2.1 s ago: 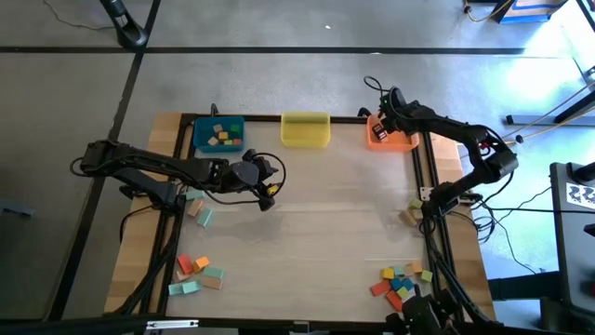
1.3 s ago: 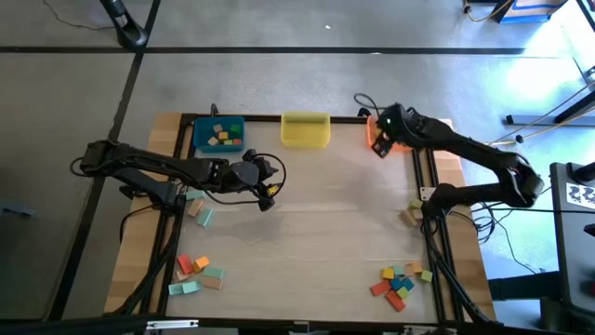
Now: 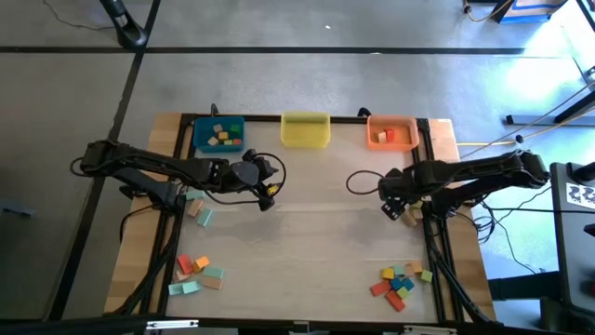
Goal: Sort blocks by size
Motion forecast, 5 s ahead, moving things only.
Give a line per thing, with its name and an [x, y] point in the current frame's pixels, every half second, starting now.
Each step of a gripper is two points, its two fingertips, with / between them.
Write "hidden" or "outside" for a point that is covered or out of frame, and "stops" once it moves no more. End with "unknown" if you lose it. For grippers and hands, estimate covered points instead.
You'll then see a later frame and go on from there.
plain wooden block: [408, 218] [408, 218] [408, 218] [408, 218] [397, 219] [386, 221] hidden hidden hidden [307, 134] [303, 134]
robot's left gripper: [278, 172]/[283, 183] [278, 171]/[283, 183] [278, 171]/[283, 183] [278, 171]/[283, 183] [278, 171]/[283, 183] [278, 171]/[283, 183] [278, 172]/[283, 183] [278, 172]/[283, 183] [279, 171]/[282, 183] [274, 172]/[279, 187] [246, 203]/[251, 217]
robot's right gripper: [395, 207]/[407, 196] [395, 212]/[404, 204] [400, 219]/[408, 210] [399, 225]/[405, 215] [400, 225]/[402, 222] [362, 215]/[362, 211] [312, 169]/[313, 166] [308, 131]/[309, 128] [309, 121]/[311, 117] [310, 131]/[315, 117] [319, 180]/[319, 163]

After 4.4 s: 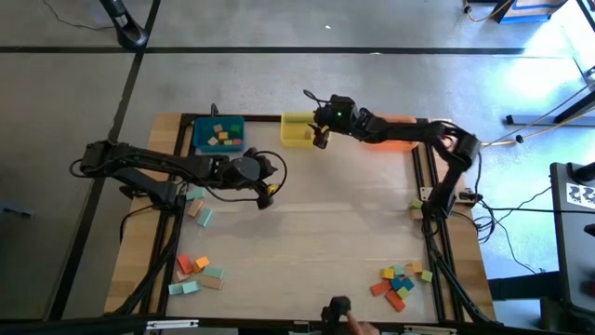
robot's left gripper: [277, 171]/[282, 185] [253, 196]/[257, 211] [234, 218]/[241, 231] [224, 244]/[230, 257] [217, 256]/[219, 272] [223, 249]/[226, 264] [230, 251]/[229, 267] [229, 256]/[228, 272] [232, 255]/[233, 268] [237, 251]/[239, 257] [263, 203]/[266, 210]
robot's right gripper: [308, 126]/[313, 114] [318, 169]/[319, 152] [317, 197]/[317, 180] [312, 208]/[312, 190] [311, 208]/[312, 190] [311, 207]/[312, 189] [311, 206]/[312, 188] [312, 206]/[312, 189] [312, 206]/[313, 189] [313, 206]/[314, 189] [316, 202]/[317, 185]

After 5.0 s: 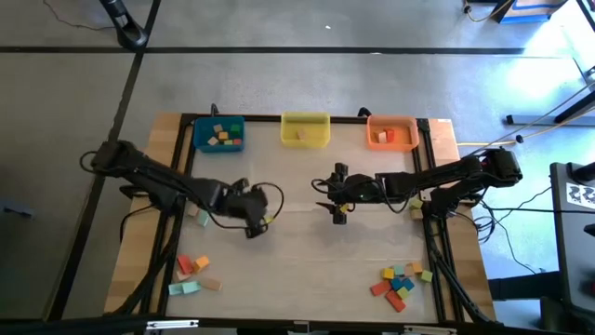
robot's left gripper: [263, 203]/[266, 210] [283, 157]/[287, 164] [290, 127]/[295, 132] [294, 113]/[299, 118] [292, 112]/[301, 121] [280, 132]/[286, 144] [253, 191]/[255, 205] [235, 233]/[236, 247] [232, 267]/[229, 282] [221, 279]/[217, 293] [218, 276]/[215, 287]

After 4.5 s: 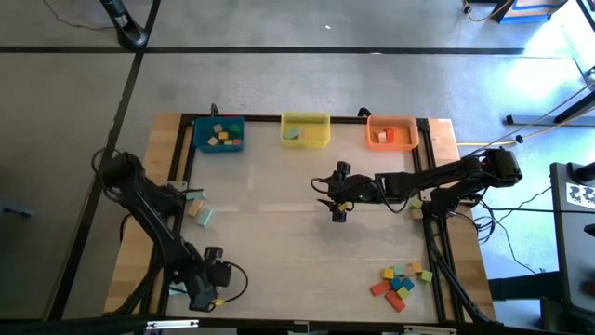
robot's left gripper: [221, 279]/[217, 293] [218, 276]/[215, 287] [231, 268]/[229, 274] [261, 220]/[260, 227] [284, 167]/[285, 174] [287, 131]/[291, 137] [295, 123]/[299, 128] [302, 118]/[306, 123] [297, 117]/[305, 126] [281, 133]/[287, 144] [251, 176]/[257, 187]

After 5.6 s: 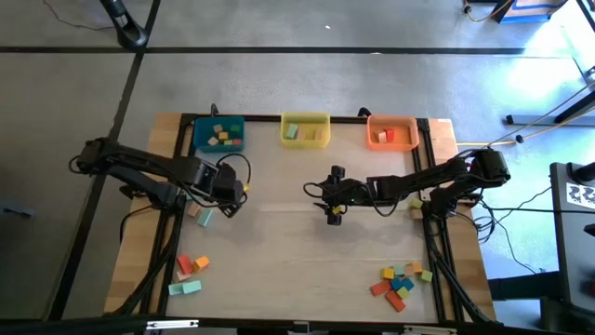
robot's left gripper: [219, 190]/[228, 199] [214, 198]/[222, 207] [210, 206]/[219, 216] [201, 212]/[209, 220] [203, 214]/[211, 222] [217, 221]/[223, 227] [224, 223]/[225, 224] [227, 223]/[228, 223] [227, 218]/[231, 227] [213, 218]/[215, 230] [211, 222]/[211, 233]

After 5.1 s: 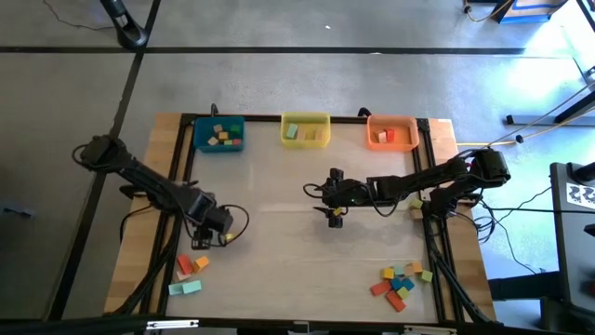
robot's left gripper: [209, 221]/[208, 233] [210, 221]/[209, 233] [222, 227]/[222, 234] [271, 199]/[272, 206] [285, 148]/[289, 154] [293, 121]/[298, 126] [295, 119]/[300, 123] [289, 123]/[296, 133] [259, 156]/[265, 167] [224, 177]/[232, 186] [208, 188]/[212, 193]
robot's right gripper: [314, 207]/[314, 191] [313, 207]/[314, 191] [319, 205]/[320, 188] [329, 194]/[332, 178] stops

